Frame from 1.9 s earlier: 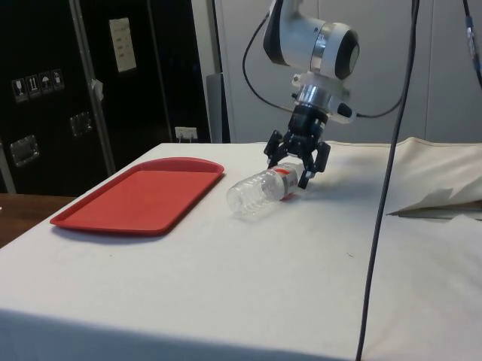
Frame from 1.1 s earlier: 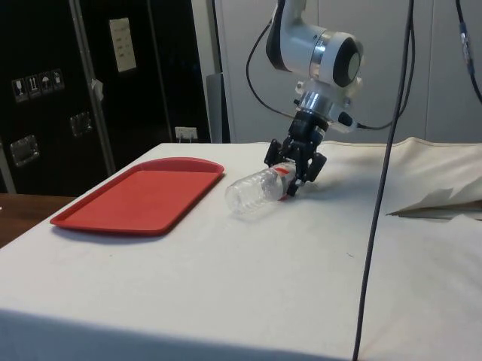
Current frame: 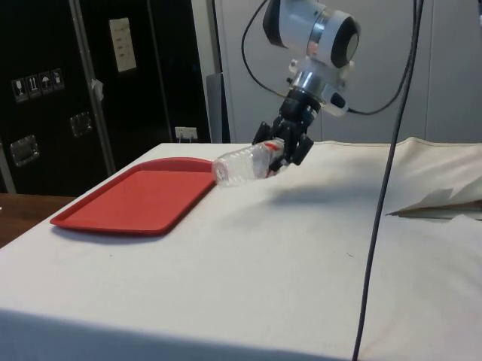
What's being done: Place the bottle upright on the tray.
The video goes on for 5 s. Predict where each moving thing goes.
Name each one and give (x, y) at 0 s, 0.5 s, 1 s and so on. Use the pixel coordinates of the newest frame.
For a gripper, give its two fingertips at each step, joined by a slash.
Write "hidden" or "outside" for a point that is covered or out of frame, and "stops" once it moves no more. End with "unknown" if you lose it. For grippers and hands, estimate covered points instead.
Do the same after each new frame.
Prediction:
clear plastic bottle with red label: (252, 162) (239, 147) (227, 135) (212, 126) (198, 124) (185, 125) (172, 126) (163, 124) (159, 123) (155, 119) (152, 115)
black two-finger gripper: (261, 159)/(273, 168) (249, 145)/(262, 154) (238, 134)/(250, 143) (223, 125)/(235, 135) (209, 123)/(221, 132) (196, 121)/(208, 130) (184, 120)/(196, 129) (174, 117)/(187, 126) (171, 115)/(183, 123) (166, 110)/(178, 119) (162, 105)/(175, 114)

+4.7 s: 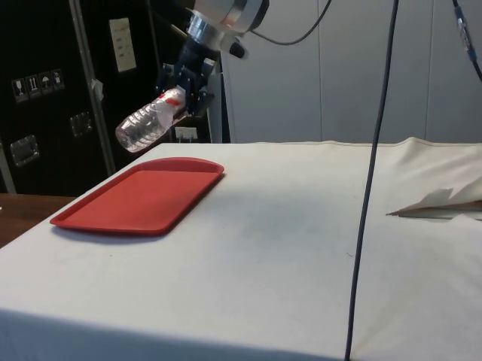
clear plastic bottle with red label: (154, 117) (151, 114) (149, 110) (147, 107) (145, 106) (140, 110) (138, 112) (137, 113) (140, 116) (145, 117) (148, 118)
black two-finger gripper: (163, 108)/(176, 117) (161, 103)/(174, 112) (158, 98)/(171, 107) (155, 95)/(169, 103) (152, 93)/(167, 101) (147, 94)/(162, 102) (145, 96)/(160, 103) (144, 97)/(159, 104) (144, 99)/(160, 106) (147, 101)/(163, 107) (150, 102)/(166, 108)

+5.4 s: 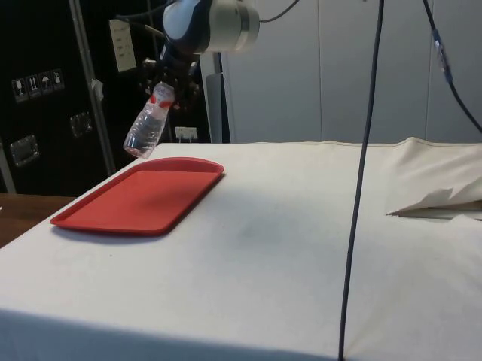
clear plastic bottle with red label: (151, 119) (154, 120) (157, 121) (161, 122) (163, 123) (166, 124) (169, 123) (171, 123) (169, 123) (170, 126) (172, 128)
black two-finger gripper: (153, 102)/(169, 108) (154, 103)/(170, 108) (156, 104)/(173, 109) (158, 106)/(175, 110) (159, 107)/(176, 110) (160, 108)/(177, 110) (162, 108)/(180, 109) (162, 108)/(180, 108) (161, 108)/(179, 108) (162, 111)/(180, 111) (164, 113)/(182, 113)

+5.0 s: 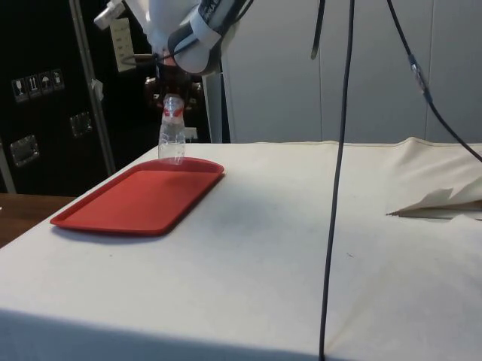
clear plastic bottle with red label: (172, 128) (172, 129) (172, 129) (172, 130) (171, 131) (167, 136) stops
black two-finger gripper: (164, 113)/(182, 113) (163, 114)/(181, 113) (163, 114)/(181, 114) (161, 115)/(179, 115) (159, 117)/(177, 116) (155, 123)/(173, 121) (152, 128)/(170, 126) (152, 131)/(170, 128) (152, 132)/(170, 129) (152, 132)/(171, 128) (150, 132)/(175, 127)

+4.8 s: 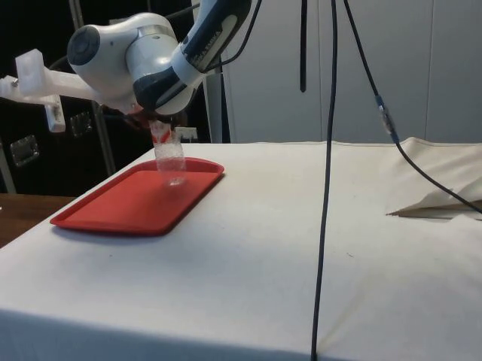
black two-finger gripper: (152, 132)/(171, 128) (146, 132)/(181, 126) (142, 133)/(187, 126) (139, 127)/(184, 119) (135, 121)/(181, 113) (132, 106)/(178, 99) (130, 86)/(176, 80) (127, 63)/(174, 57) (125, 47)/(173, 43) (125, 36)/(172, 36) (126, 31)/(174, 35)

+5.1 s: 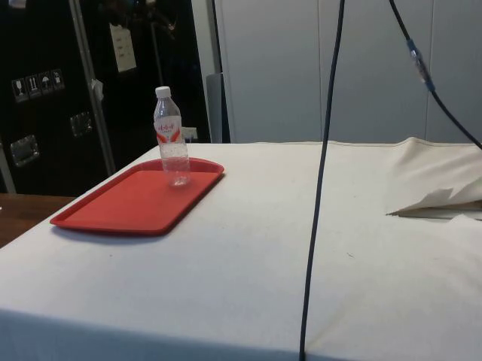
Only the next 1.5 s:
black two-finger gripper: (127, 30)/(174, 35) (133, 11)/(179, 21) (146, 0)/(188, 11) (162, 0)/(201, 8)

